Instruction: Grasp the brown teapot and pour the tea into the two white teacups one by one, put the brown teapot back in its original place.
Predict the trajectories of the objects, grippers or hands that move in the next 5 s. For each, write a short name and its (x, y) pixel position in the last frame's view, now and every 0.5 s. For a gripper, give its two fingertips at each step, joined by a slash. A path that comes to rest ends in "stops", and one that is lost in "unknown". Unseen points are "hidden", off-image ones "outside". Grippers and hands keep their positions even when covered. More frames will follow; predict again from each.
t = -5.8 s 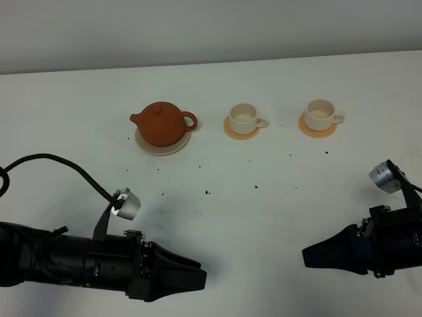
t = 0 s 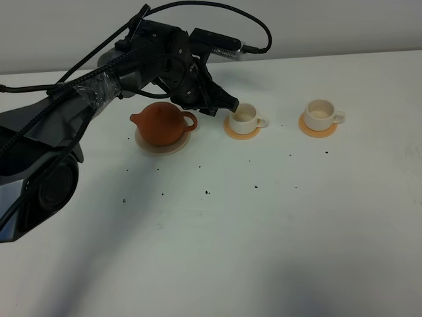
left gripper: (212, 114)/(198, 109) (211, 125)/(195, 119) (203, 134)/(187, 126) (192, 142)/(176, 133) (183, 150)/(168, 140) (186, 157)/(170, 146) (189, 163)/(173, 153) (191, 167)/(175, 156) (194, 169)/(177, 159) (195, 172)/(179, 162) (181, 168)/(172, 160)

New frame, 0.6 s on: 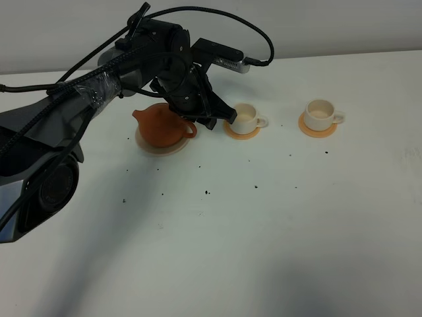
left gripper: (211, 128)/(194, 122) (200, 136)/(184, 128) (189, 144)/(173, 135) (184, 152)/(169, 142) (187, 158)/(171, 148) (190, 165)/(174, 154) (192, 167)/(176, 157) (194, 170)/(178, 160) (191, 171)/(177, 161) (177, 167)/(170, 160) (163, 164)/(163, 159)

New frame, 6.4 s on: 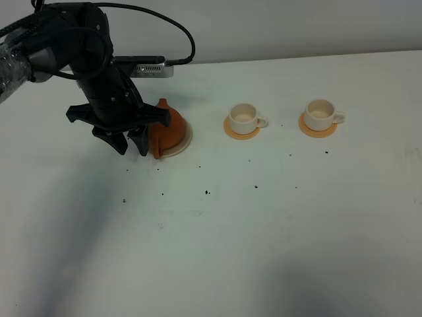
left gripper: (123, 154)/(144, 155) (126, 153)/(146, 154) (130, 152)/(148, 153) (134, 151)/(151, 151) (138, 149)/(153, 150) (142, 148)/(155, 149) (146, 147)/(158, 147) (150, 146)/(160, 146) (151, 144)/(161, 144) (149, 141)/(158, 142) (146, 138)/(156, 139)

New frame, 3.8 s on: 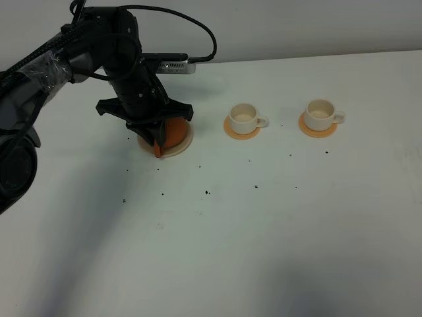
left gripper: (152, 145)/(162, 145) (150, 142)/(159, 143) (147, 139)/(157, 140) (141, 135)/(150, 137) (139, 137)/(153, 140) (138, 142)/(158, 145) (138, 144)/(159, 147) (139, 145)/(159, 148) (139, 146)/(159, 149) stops

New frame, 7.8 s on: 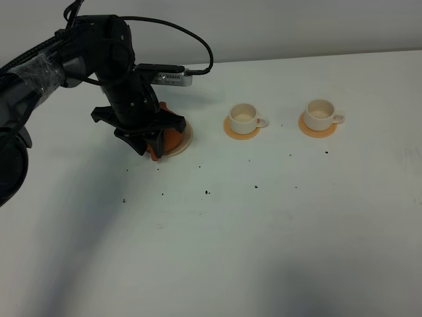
brown teapot: (161, 131) (162, 130) (162, 130) (162, 130) (161, 129) (159, 128) (157, 128) (155, 128) (156, 126) (161, 121) (163, 120)
left gripper: (142, 155)/(160, 157) (142, 148)/(161, 150) (145, 151)/(162, 153) (147, 151)/(158, 153) (144, 148)/(152, 150) (136, 143)/(144, 146) (130, 141)/(138, 144) (125, 138)/(132, 142) (125, 134)/(131, 138) (131, 129)/(136, 132) (133, 126)/(138, 130)

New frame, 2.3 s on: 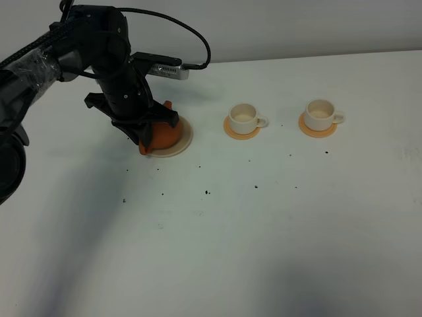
brown teapot: (160, 128) (158, 128) (156, 128) (155, 128) (158, 123) (163, 120) (163, 117) (168, 107) (178, 97) (196, 89) (239, 86)
left gripper: (138, 145)/(146, 147) (133, 142)/(140, 145) (127, 139)/(135, 142) (124, 137)/(130, 141) (128, 131)/(133, 134) (134, 127)/(138, 131) (134, 124)/(138, 128) (139, 116)/(144, 119) (149, 107)/(153, 111) (166, 100)/(170, 104) (208, 96)/(211, 100)

